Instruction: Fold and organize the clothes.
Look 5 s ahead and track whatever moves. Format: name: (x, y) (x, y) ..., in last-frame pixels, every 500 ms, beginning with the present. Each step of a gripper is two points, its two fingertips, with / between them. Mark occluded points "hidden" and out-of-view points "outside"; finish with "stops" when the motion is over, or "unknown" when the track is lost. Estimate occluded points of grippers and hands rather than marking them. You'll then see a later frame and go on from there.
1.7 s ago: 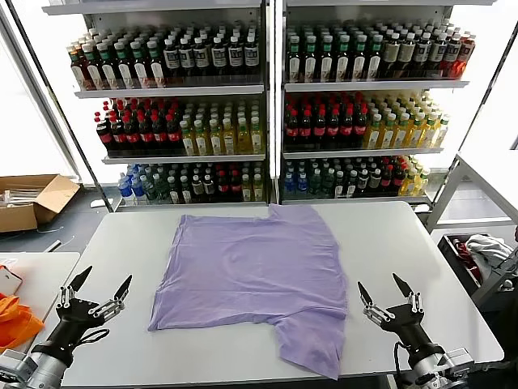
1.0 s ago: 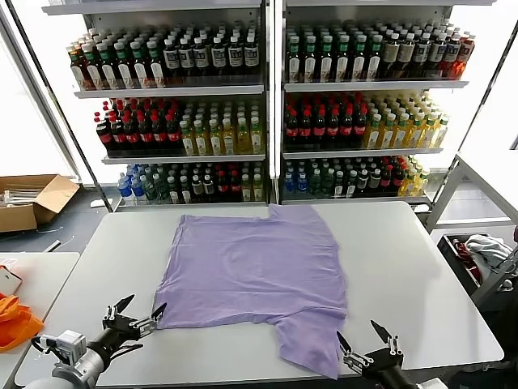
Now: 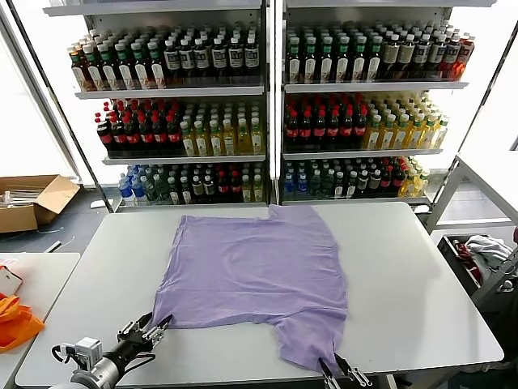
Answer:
purple T-shirt: (257, 277) (258, 276) (257, 278) (254, 284) (254, 280) (254, 273) (254, 269) (253, 265) (253, 265) (253, 266) (254, 270)
robot's left gripper: (157, 316)/(173, 318) (166, 319)/(168, 319) (161, 312)/(163, 313) (149, 327)/(151, 327) (155, 316)/(157, 317) (157, 285)/(159, 285) (165, 266)/(167, 267) (152, 263)/(167, 269) (148, 278)/(175, 286) (156, 284)/(174, 288) (165, 291)/(167, 291)
robot's right gripper: (329, 366)/(320, 369) (322, 347)/(319, 348) (329, 343)/(326, 344) (338, 343)/(335, 344) (343, 305)/(341, 306) (340, 276)/(338, 277) (331, 263)/(327, 264) (347, 259)/(327, 263) (352, 288)/(322, 295) (339, 301)/(324, 303) (333, 303)/(331, 304)

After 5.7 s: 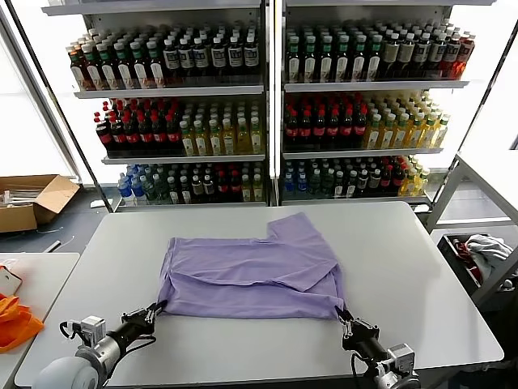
purple T-shirt: (254, 275) (244, 299) (240, 312) (240, 312) (240, 312) (240, 312) (240, 312) (240, 312) (240, 312) (239, 313) (239, 327)
robot's left gripper: (166, 304)/(167, 304) (144, 329)/(146, 330) (125, 337)/(135, 339) (121, 300)/(149, 308) (139, 268)/(165, 275) (144, 263)/(169, 268) (149, 267)/(166, 270) (159, 273)/(161, 273) (157, 266)/(158, 267) (152, 263)/(154, 264) (141, 288)/(143, 289)
robot's right gripper: (336, 313)/(334, 313) (341, 339)/(339, 340) (354, 327)/(338, 334) (356, 266)/(328, 278) (333, 239)/(309, 247) (308, 233)/(286, 240) (294, 246)/(282, 250) (288, 249)/(286, 250) (293, 242)/(291, 242) (306, 250)/(304, 250) (317, 288)/(316, 289)

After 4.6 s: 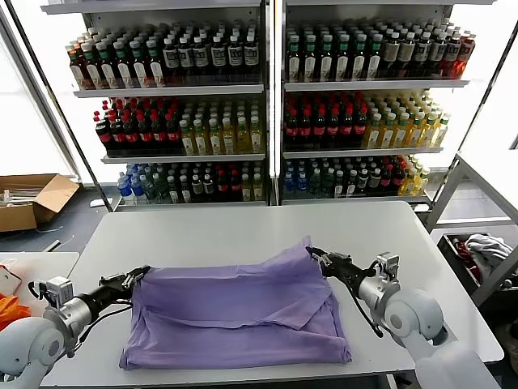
purple T-shirt: (239, 314) (240, 330) (239, 335) (239, 335) (240, 335) (240, 335) (230, 333) (138, 321) (140, 319) (169, 323) (176, 325)
robot's left gripper: (150, 266)/(152, 266) (142, 297)/(143, 298) (137, 317)/(142, 319) (113, 306)/(139, 309) (119, 332)/(154, 326) (135, 339)/(151, 335) (133, 330)/(135, 330) (44, 294)/(46, 293) (83, 264)/(86, 263) (181, 291)/(183, 291) (211, 307)/(224, 307)
robot's right gripper: (309, 254)/(307, 254) (320, 299)/(318, 300) (343, 310)/(332, 314) (386, 272)/(355, 278) (407, 271)/(371, 275) (415, 267)/(377, 269) (417, 263)/(379, 265) (413, 261)/(376, 264) (412, 263)/(375, 266) (416, 270)/(378, 273) (409, 275)/(372, 278)

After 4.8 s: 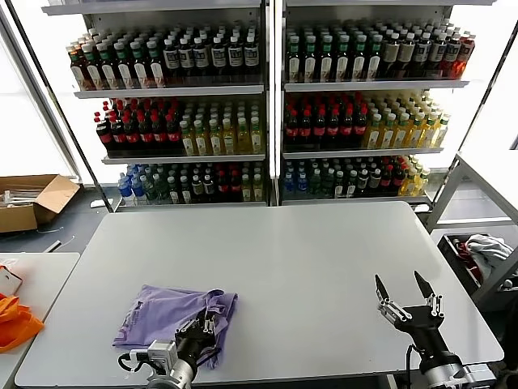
purple T-shirt: (176, 325) (176, 325) (176, 325) (177, 325) (175, 325) (158, 323) (110, 314) (83, 305) (160, 303) (214, 301) (221, 301)
robot's left gripper: (209, 307)/(214, 307) (201, 302)/(225, 302) (137, 285)/(173, 284) (114, 298)/(148, 295) (133, 310)/(160, 308) (149, 313)/(156, 312) (70, 298)/(74, 296) (42, 261)/(46, 260) (198, 283)/(201, 283) (257, 271)/(270, 272) (216, 246)/(245, 251)
robot's right gripper: (411, 275)/(374, 277) (408, 274)/(371, 277) (402, 279)/(366, 282) (403, 277)/(366, 281) (406, 277)/(369, 280) (409, 274)/(372, 277) (407, 271)/(370, 274) (409, 271)/(372, 274) (429, 274)/(390, 276) (405, 278)/(369, 279) (329, 285)/(300, 287)

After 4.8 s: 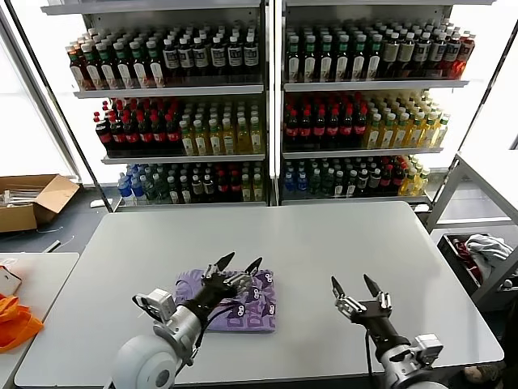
purple T-shirt: (222, 301) (221, 301) (220, 301) (227, 302) (259, 301) (273, 302) (285, 302) stops
robot's left gripper: (243, 255)/(265, 259) (199, 248)/(229, 253) (195, 254)/(226, 259) (187, 253)/(218, 258) (180, 252)/(211, 256) (177, 252)/(207, 255) (177, 256)/(207, 259) (174, 259)/(205, 261) (173, 260)/(204, 262) (162, 256)/(192, 257) (150, 250)/(182, 251)
robot's right gripper: (363, 279)/(332, 280) (293, 299)/(264, 302) (266, 308)/(250, 309) (266, 305)/(264, 305) (298, 300)/(295, 301) (322, 298)/(320, 298) (345, 278)/(324, 280) (307, 287)/(276, 292) (302, 274)/(270, 280) (369, 244)/(332, 248) (430, 254)/(389, 254)

